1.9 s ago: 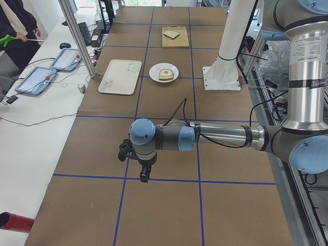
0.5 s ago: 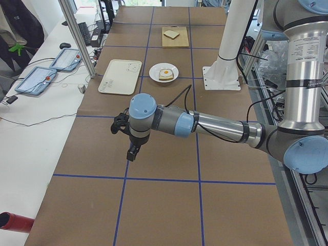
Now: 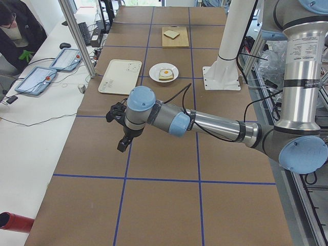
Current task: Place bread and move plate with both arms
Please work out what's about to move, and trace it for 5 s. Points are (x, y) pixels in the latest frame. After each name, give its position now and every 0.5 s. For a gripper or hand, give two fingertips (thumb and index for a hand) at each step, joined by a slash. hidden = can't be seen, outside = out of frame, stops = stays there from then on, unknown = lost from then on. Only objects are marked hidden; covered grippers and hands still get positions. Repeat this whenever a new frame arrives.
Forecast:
hand on the left: outside outside outside outside (23, 44)/(25, 48) (25, 43)/(27, 47) (28, 42)/(29, 46) (28, 40)/(29, 44) (19, 36)/(21, 40) (11, 33)/(13, 36) outside
hand on the right: outside outside outside outside outside outside outside outside outside (36, 43)/(40, 46) (28, 36)/(32, 38)
robot's right gripper: (161, 3)/outside (162, 9)/(162, 6) (166, 18)/(169, 16) (170, 26)/(173, 24) (171, 31)/(173, 29) (172, 33)/(173, 31) (172, 34)/(174, 32) (173, 34)/(173, 33) (173, 34)/(173, 34) (172, 31)/(172, 30) (167, 28)/(167, 27)

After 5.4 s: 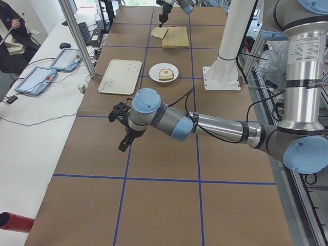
plain bread slice: (159, 32) (156, 44) (158, 53) (161, 61) (164, 69) stops
hand on the right: (14, 21)/(18, 22) (14, 12)/(18, 11) (15, 10)/(19, 8) (17, 9)/(21, 6) (18, 7)/(23, 4) (17, 8)/(21, 4) (16, 8)/(19, 5) stops
robot's left gripper: (124, 148)/(135, 134) (124, 149)/(135, 134) (124, 149)/(135, 134) (124, 149)/(135, 134) (125, 150)/(136, 135) (125, 151)/(136, 135) (125, 150)/(136, 135) (124, 137)/(134, 123) (131, 112)/(137, 97) (143, 98)/(146, 84) (153, 89)/(154, 76)
robot's right gripper: (161, 28)/(161, 28) (158, 39)/(158, 39) (163, 53)/(163, 53) (168, 61)/(168, 61) (169, 65)/(169, 66) (169, 65)/(173, 65) (165, 56)/(173, 55) (152, 42)/(158, 37) (148, 25)/(150, 19) (158, 9)/(157, 4) (169, 4)/outside

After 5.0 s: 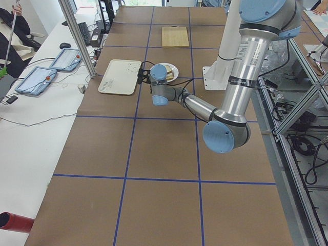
plain bread slice: (165, 71) (165, 71) (165, 71) (165, 71) (165, 70) (165, 69) (165, 68) (156, 64) (148, 60) (132, 63) (122, 68)
white plate with egg toast: (164, 73) (164, 73) (164, 73) (164, 73) (164, 72) (164, 71) (164, 70) (156, 66) (148, 62) (133, 65) (123, 70)
robot's left gripper: (152, 89)/(153, 76) (160, 87)/(161, 78) (168, 83)/(168, 77) (169, 83)/(169, 78) (168, 82)/(168, 80) (168, 81)/(168, 80) (168, 78)/(168, 77) (168, 73)/(168, 72) (159, 67)/(159, 66) (141, 69)/(140, 68) (128, 76)/(128, 75)

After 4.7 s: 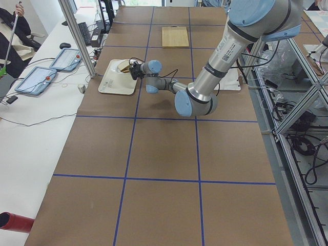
plain bread slice: (125, 66) (120, 70) (116, 73) stops
white plate with egg toast: (126, 68) (121, 72) (116, 75) stops
hand on the right: (17, 7)/(19, 5) (17, 7)/(19, 5) (17, 7)/(19, 4) (21, 6)/(23, 4) (23, 6)/(25, 3) (23, 7)/(26, 3) (27, 6)/(29, 3) (32, 5)/(35, 2) (37, 5)/(41, 2) (39, 6)/(45, 5) (42, 7)/(49, 8)
robot's left gripper: (134, 71)/(134, 71) (126, 77)/(126, 77) (128, 79)/(126, 73) (138, 82)/(135, 70) (137, 89)/(138, 77) (131, 120)/(137, 108) (130, 154)/(139, 141) (139, 172)/(147, 155) (140, 172)/(148, 154) (143, 174)/(149, 156) (146, 177)/(152, 159)

